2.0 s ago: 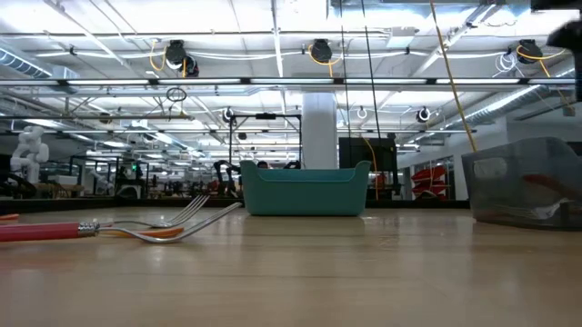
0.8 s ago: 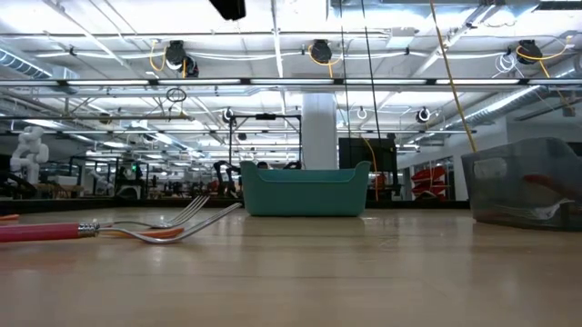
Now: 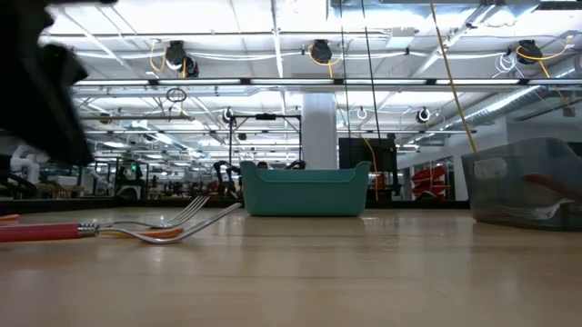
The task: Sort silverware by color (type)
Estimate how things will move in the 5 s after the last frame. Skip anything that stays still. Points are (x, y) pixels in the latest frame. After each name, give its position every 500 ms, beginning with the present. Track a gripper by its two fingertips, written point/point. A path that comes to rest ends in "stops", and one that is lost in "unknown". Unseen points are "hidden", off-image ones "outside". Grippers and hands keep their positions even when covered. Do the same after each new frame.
red-handled fork: (107, 229) (107, 229) (112, 230) (144, 214) (232, 94) (296, 7) hidden hidden hidden hidden (507, 4)
robot's left gripper: (90, 164)/(76, 164) (64, 215)/(37, 229) (68, 253)/(45, 273) (123, 243)/(119, 248) (236, 94)/(236, 96) outside outside outside outside outside outside
robot's right gripper: outside outside outside outside outside (570, 19)/(526, 30) outside/(488, 6) outside outside outside outside

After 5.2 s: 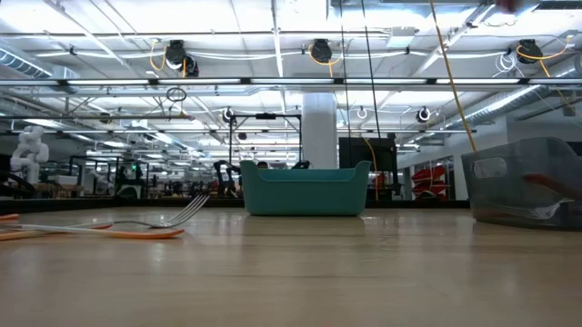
red-handled fork: (507, 4) (490, 27) (547, 11) (544, 11) (551, 17) (548, 54) (544, 90) (544, 129) (544, 168) (544, 207) (544, 207)
robot's right gripper: outside outside outside outside (525, 34)/(524, 36) (566, 84)/(563, 85) (566, 129)/(563, 129) (560, 141)/(556, 140) (560, 127)/(550, 127) outside/(559, 41) outside

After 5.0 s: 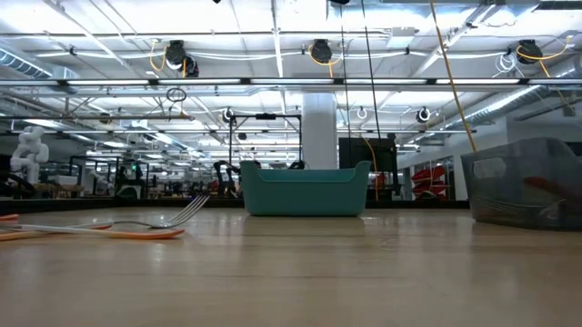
robot's left gripper: outside (357, 5)/outside (358, 10)/(365, 4) (358, 10)/(365, 4) (359, 10)/(367, 4) (359, 10)/(367, 4) (340, 32)/(346, 28) (253, 103)/(256, 103) (214, 125)/(217, 125) (99, 145)/(96, 147) (91, 209)/(76, 219)

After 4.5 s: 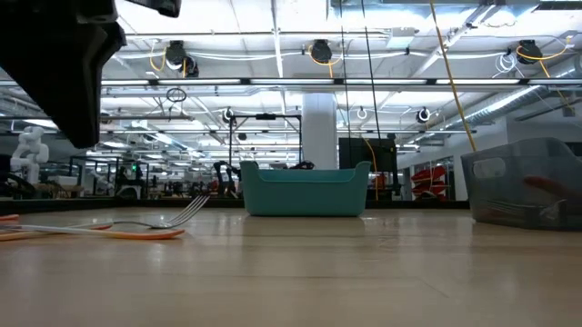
orange-handled fork: (73, 231) (77, 230) (81, 230) (81, 231) (80, 232) (122, 197) (156, 176) (168, 170) (176, 167) (185, 165) (184, 167)
robot's left gripper: (95, 145)/(92, 147) (92, 211)/(76, 221) (86, 246)/(67, 259) (83, 252)/(71, 258) (85, 250)/(84, 251) (148, 194)/(147, 194) (193, 162)/(193, 162) (208, 158)/(208, 158) (223, 152)/(222, 152) (228, 150)/(228, 149) (252, 139)/(252, 139)
robot's right gripper: outside outside outside outside outside outside outside (528, 31)/(519, 34) (385, 116)/(375, 123) (313, 133)/(310, 142) (313, 144)/(313, 145)

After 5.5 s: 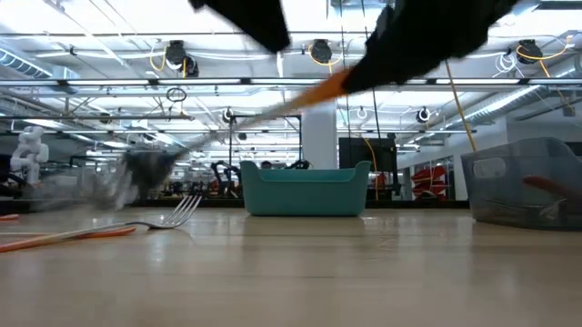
orange-handled fork: (214, 135) (259, 5) (295, 20) (316, 63) (317, 114) (316, 144) hidden (311, 192) stops
robot's left gripper: (282, 53)/(288, 47) outside (239, 29)/(241, 33) (242, 51)/(244, 55) (243, 53)/(246, 56) (244, 53)/(247, 56) (245, 53)/(249, 56) (246, 53)/(250, 55) (244, 85)/(248, 87) (173, 111)/(183, 111) (187, 106)/(198, 103)
robot's right gripper: (339, 110)/(339, 110) outside (399, 3)/(399, 4) (373, 47)/(373, 47) (364, 100)/(364, 100) (356, 124)/(356, 124) (348, 125)/(350, 128) (379, 58)/(377, 70) outside/(451, 17) outside/(551, 44) outside/(556, 52)

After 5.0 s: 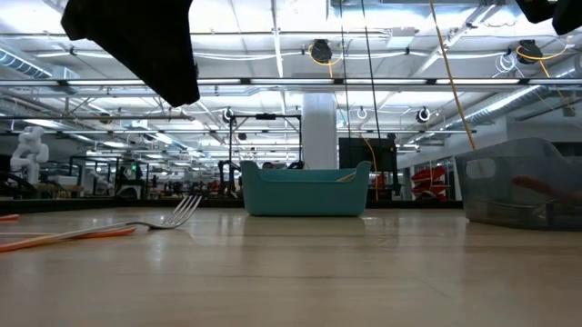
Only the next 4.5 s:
orange-handled fork: (95, 229) (95, 229) (95, 229) (95, 229) (95, 229) (95, 229) (95, 229) (89, 227) (80, 220) (75, 214)
robot's left gripper: (187, 106)/(198, 103) (165, 128)/(178, 129) (182, 142)/(179, 147) (202, 164)/(193, 165) (178, 195)/(167, 198) (202, 190)/(190, 195) (205, 195)/(188, 200) (198, 208)/(184, 212) (176, 212)/(174, 212) (210, 152)/(210, 152)
robot's right gripper: outside/(556, 52) outside/(555, 43) outside/(555, 39) outside outside outside outside outside outside outside

